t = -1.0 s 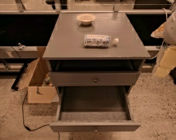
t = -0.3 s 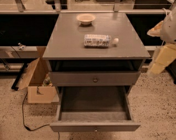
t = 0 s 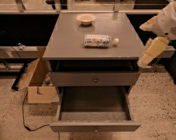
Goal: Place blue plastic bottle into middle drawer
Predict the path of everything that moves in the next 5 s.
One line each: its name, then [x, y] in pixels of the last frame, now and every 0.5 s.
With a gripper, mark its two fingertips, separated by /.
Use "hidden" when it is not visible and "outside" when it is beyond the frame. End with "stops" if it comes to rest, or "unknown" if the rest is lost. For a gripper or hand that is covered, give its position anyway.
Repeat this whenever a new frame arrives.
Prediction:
clear plastic bottle with label: [100, 41] [100, 41] [100, 41] [100, 41] [100, 41] [100, 41] [99, 41] [99, 41] [102, 39] [104, 38] [101, 47]
robot gripper: [140, 65]/[140, 27] [126, 50]/[129, 21] [111, 45]/[118, 21] [101, 42]/[110, 22] [100, 43]/[108, 24] [98, 46]/[104, 29] [96, 47]/[101, 34] [96, 47]/[99, 37] [98, 45]/[101, 36] [100, 44]/[103, 35] [96, 53]/[99, 43]

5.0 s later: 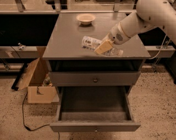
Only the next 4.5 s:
clear plastic bottle with label: [101, 47] [103, 50] [102, 65] [100, 82] [97, 95] [96, 96] [96, 99] [95, 101] [96, 102] [96, 103]
robot gripper: [96, 53]/[99, 43] [97, 56]/[101, 46] [97, 72]/[100, 62] [95, 89]/[98, 79] [92, 101]/[95, 91] [92, 102]/[95, 92] [91, 104]/[95, 95] [91, 106]/[95, 98] [91, 106]/[95, 99] [91, 107]/[95, 100]

